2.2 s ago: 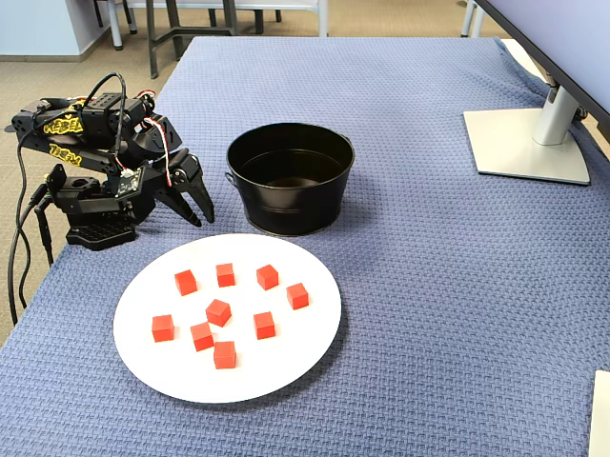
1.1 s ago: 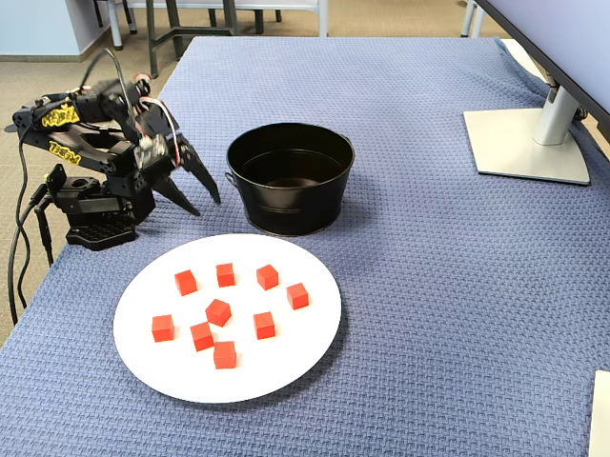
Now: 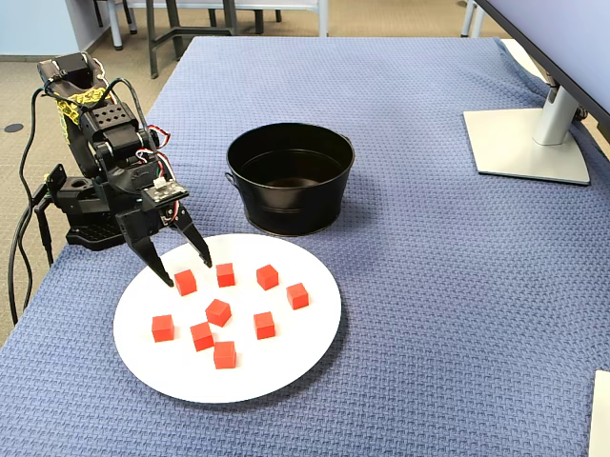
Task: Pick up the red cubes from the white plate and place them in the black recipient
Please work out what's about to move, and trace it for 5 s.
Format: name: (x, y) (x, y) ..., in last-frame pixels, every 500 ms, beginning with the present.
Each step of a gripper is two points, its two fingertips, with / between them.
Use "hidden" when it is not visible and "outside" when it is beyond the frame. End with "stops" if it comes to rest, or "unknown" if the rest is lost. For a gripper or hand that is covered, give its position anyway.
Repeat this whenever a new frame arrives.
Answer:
red cube: (186, 282) (198, 241) (211, 200) (221, 168) hidden hidden hidden hidden hidden hidden hidden
red cube: (225, 275) (225, 275) (225, 275) (225, 275) (225, 275) (225, 275) (225, 275) (226, 269) (228, 239) (231, 210) (268, 196)
gripper: (178, 289)/(200, 278) (175, 296)/(196, 286) (184, 287)/(187, 285) (233, 167)/(235, 165) (251, 155)/(271, 137) (212, 257)/(232, 247) (206, 277)/(226, 272) (220, 275)/(237, 272) (226, 276)/(230, 275) (220, 236)/(223, 235) (268, 142)/(270, 140)

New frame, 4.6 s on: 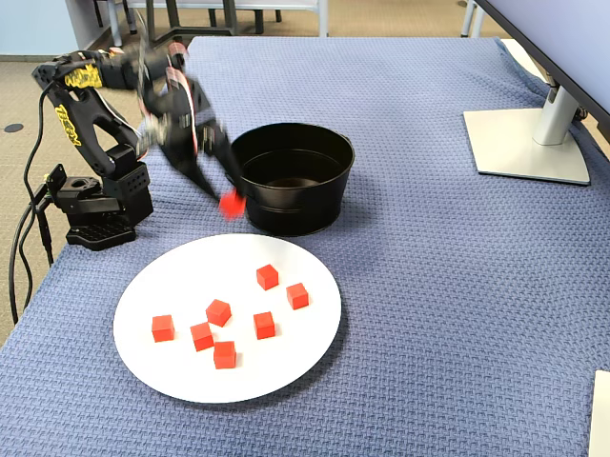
red cube: (232, 204) (277, 194) (314, 186) (314, 186) (314, 186) (314, 186) (314, 186) (314, 186) (314, 186) (312, 186) (307, 188)
red cube: (268, 277) (268, 277) (268, 277) (268, 277) (268, 277) (268, 277) (269, 276) (269, 276) (263, 268) (270, 240) (308, 196)
gripper: (228, 209)/(231, 208) (275, 141)/(280, 138) (253, 165)/(274, 149) (234, 272)/(258, 258) (256, 285)/(277, 270) (268, 277)/(285, 263) (262, 277)/(278, 265) (260, 284)/(275, 273) (263, 287)/(266, 285) (231, 237)/(234, 235) (276, 150)/(284, 143)

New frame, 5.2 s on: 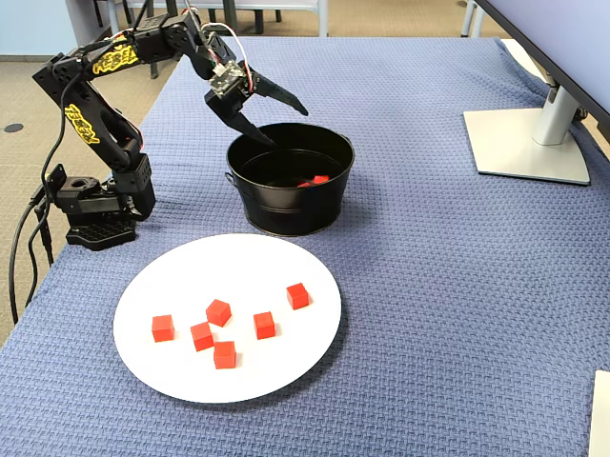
red cube: (218, 312) (218, 312) (218, 312) (218, 312) (218, 312) (217, 312) (226, 298) (254, 256) (282, 213) (301, 185) (301, 185)
gripper: (279, 146)/(300, 127) (231, 237)/(255, 223) (202, 301)/(232, 286) (204, 320)/(232, 305) (208, 327)/(230, 316) (212, 326)/(226, 319) (213, 324)/(216, 322) (212, 260)/(215, 258) (288, 157)/(294, 152) (260, 199)/(281, 185) (200, 300)/(226, 288)

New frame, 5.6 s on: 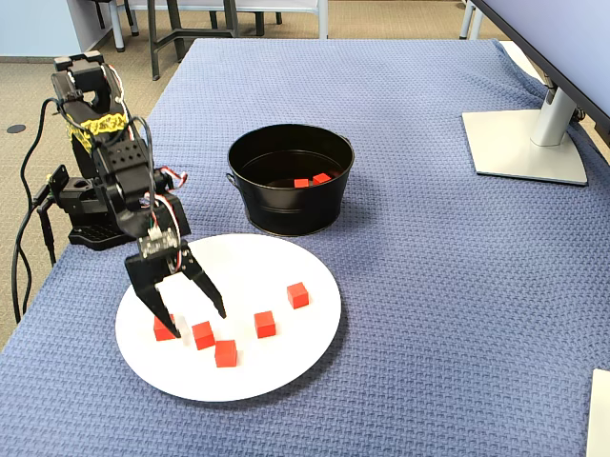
red cube: (202, 336) (231, 275) (260, 214) (289, 153) (288, 179) (282, 181) stops
red cube: (163, 328) (163, 328) (163, 328) (163, 328) (163, 328) (163, 328) (163, 328) (163, 328) (167, 318) (221, 221) (285, 162)
gripper: (184, 341)/(211, 330) (187, 347)/(191, 346) (220, 253)/(223, 251) (287, 157)/(289, 155) (257, 204)/(281, 188) (169, 314)/(199, 303) (142, 342)/(173, 333) (151, 339)/(175, 331) (163, 324)/(166, 323) (221, 212)/(224, 211) (274, 140)/(298, 120)

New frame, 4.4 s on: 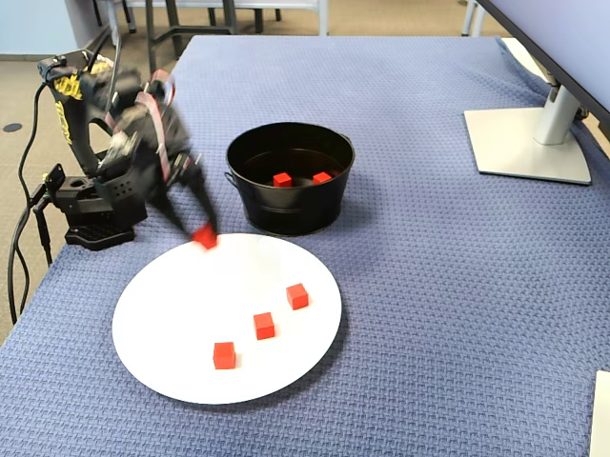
red cube: (282, 181) (282, 181) (264, 185) stops
red cube: (205, 237) (286, 158) (281, 178) stops
red cube: (225, 354) (225, 354) (225, 354) (225, 354) (225, 354) (225, 354) (224, 354) (222, 353) (217, 262) (261, 193) (289, 186)
gripper: (202, 244)/(205, 243) (275, 144)/(287, 133) (243, 214)/(268, 198) (211, 306)/(233, 297) (203, 353)/(224, 347) (206, 361)/(224, 357) (219, 367)/(235, 363) (219, 366)/(223, 365) (193, 282)/(196, 281) (259, 164)/(261, 162) (252, 201)/(274, 184)

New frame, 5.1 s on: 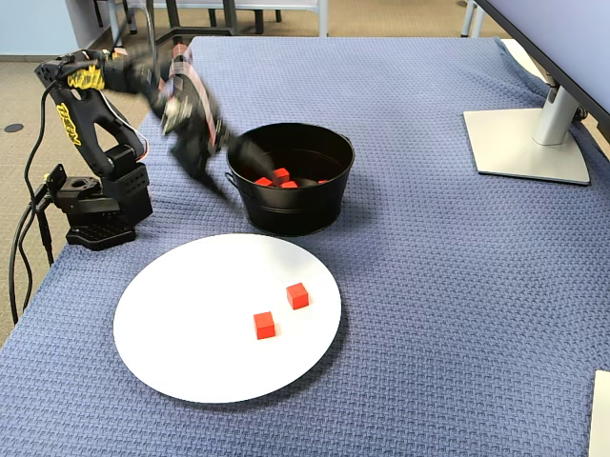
red cube: (264, 325) (264, 325) (264, 325) (264, 325) (264, 325) (261, 321) (255, 302) (255, 207) (314, 184) (300, 180) (299, 180)
gripper: (246, 222)/(268, 207) (231, 303)/(254, 292) (241, 325)/(264, 315) (249, 336)/(268, 328) (251, 338)/(267, 332) (254, 339)/(267, 333) (253, 319)/(256, 318) (260, 205)/(263, 204) (279, 180)/(301, 161) (252, 300)/(276, 287) (288, 306)/(309, 293)

